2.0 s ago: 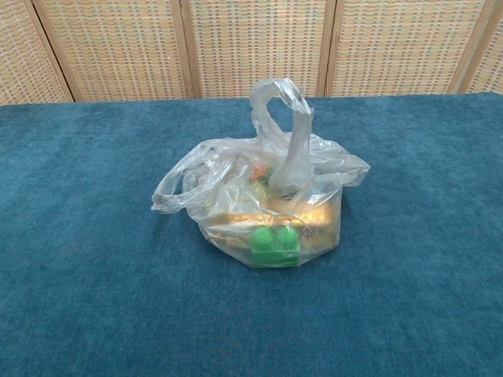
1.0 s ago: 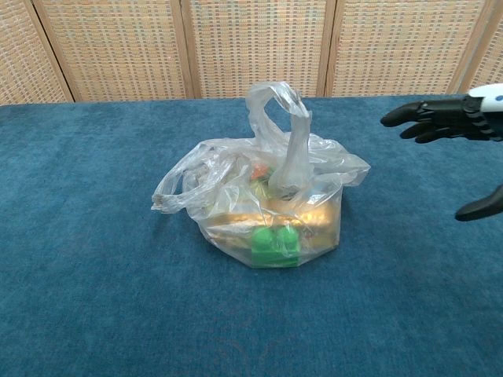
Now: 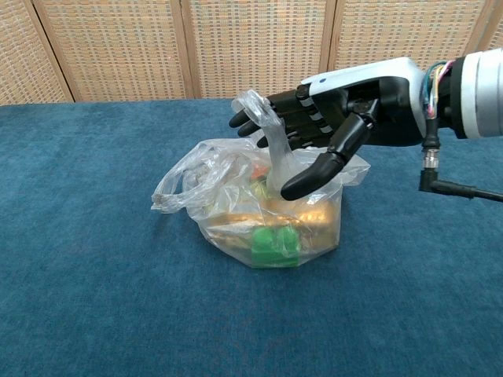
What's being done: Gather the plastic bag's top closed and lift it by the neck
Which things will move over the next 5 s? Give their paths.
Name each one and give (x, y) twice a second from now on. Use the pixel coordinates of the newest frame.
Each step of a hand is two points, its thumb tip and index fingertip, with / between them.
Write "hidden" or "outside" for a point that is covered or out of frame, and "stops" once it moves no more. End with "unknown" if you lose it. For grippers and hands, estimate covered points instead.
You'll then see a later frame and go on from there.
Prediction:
clear plastic bag with items: (264, 192) (263, 193) (263, 193) (264, 187) (266, 183) (268, 181) (269, 178) stops
right robot hand: (284, 194)/(232, 123) (240, 171)/(207, 121) (193, 106)/(186, 103) (215, 49)/(201, 73) (254, 39)/(228, 68) (281, 36)/(246, 64) (297, 26)/(260, 55) (295, 30)/(258, 59) (300, 30)/(263, 59) (310, 31)/(272, 59) (317, 31)/(277, 58)
left robot hand: outside outside outside outside outside outside (102, 197)/(129, 149) (140, 216)/(166, 167) (160, 225)/(182, 180) (177, 211)/(192, 183) (179, 186)/(186, 166)

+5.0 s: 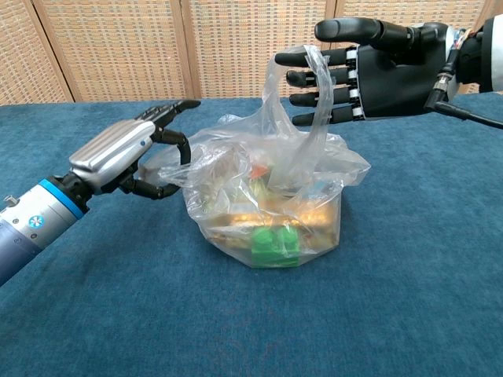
clear plastic bag with items: (270, 177) (270, 173) (268, 168) (263, 160) (258, 155) (256, 152) (252, 143) (253, 139) (256, 138) stops
right robot hand: (317, 31)/(277, 58) (317, 32)/(277, 60) (317, 32)/(277, 60) (318, 31)/(279, 59) (315, 33)/(276, 60) (310, 32)/(272, 59) (308, 19)/(270, 48) (296, 6)/(257, 17) (285, 0)/(246, 0) (275, 0)/(238, 0) (265, 0)/(231, 0)
left robot hand: (179, 186)/(186, 166) (181, 140)/(187, 130) (193, 101)/(199, 90) (188, 57)/(196, 42) (169, 28)/(180, 11) (163, 4)/(172, 0) outside outside outside outside outside

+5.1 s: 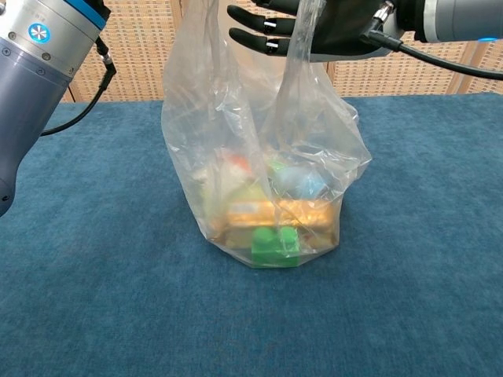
right robot hand: (263, 0)/(229, 0) (245, 0)/(215, 0) (234, 0)/(203, 0) (223, 0)/(195, 0) (214, 0)/(189, 0) (211, 0)/(187, 0) (212, 0)/(189, 0) (213, 0)/(190, 0) (221, 0)/(198, 0) (233, 0)/(210, 0) (241, 0)/(219, 0)

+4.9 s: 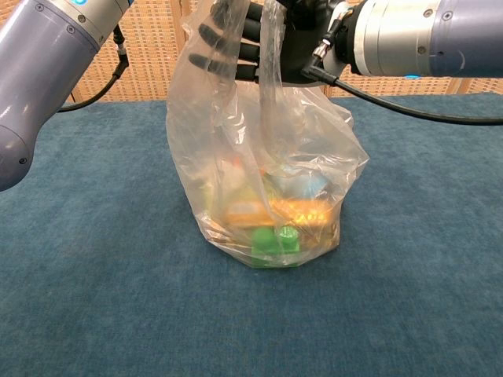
clear plastic bag with items: (259, 140) (261, 139) (262, 139) (263, 139) (265, 138) (269, 138) (273, 137) stops
right robot hand: (240, 0)/(218, 0) (248, 0)/(225, 0) (253, 0)/(231, 0) (261, 0)/(239, 0) (269, 0)/(247, 0) (277, 0)/(256, 0) (283, 0)/(262, 0) (290, 0)/(268, 0) (296, 0)/(271, 0) (306, 0)/(273, 0) (307, 0)/(272, 0)

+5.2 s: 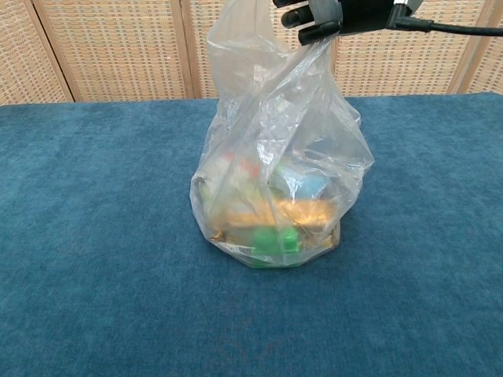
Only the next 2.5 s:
clear plastic bag with items: (277, 137) (278, 137) (276, 137) (274, 137) (272, 123) (261, 102)
right robot hand: (307, 0)/(271, 0) (303, 0)/(269, 0) (283, 0)/(250, 0) (263, 0)/(233, 0) outside outside

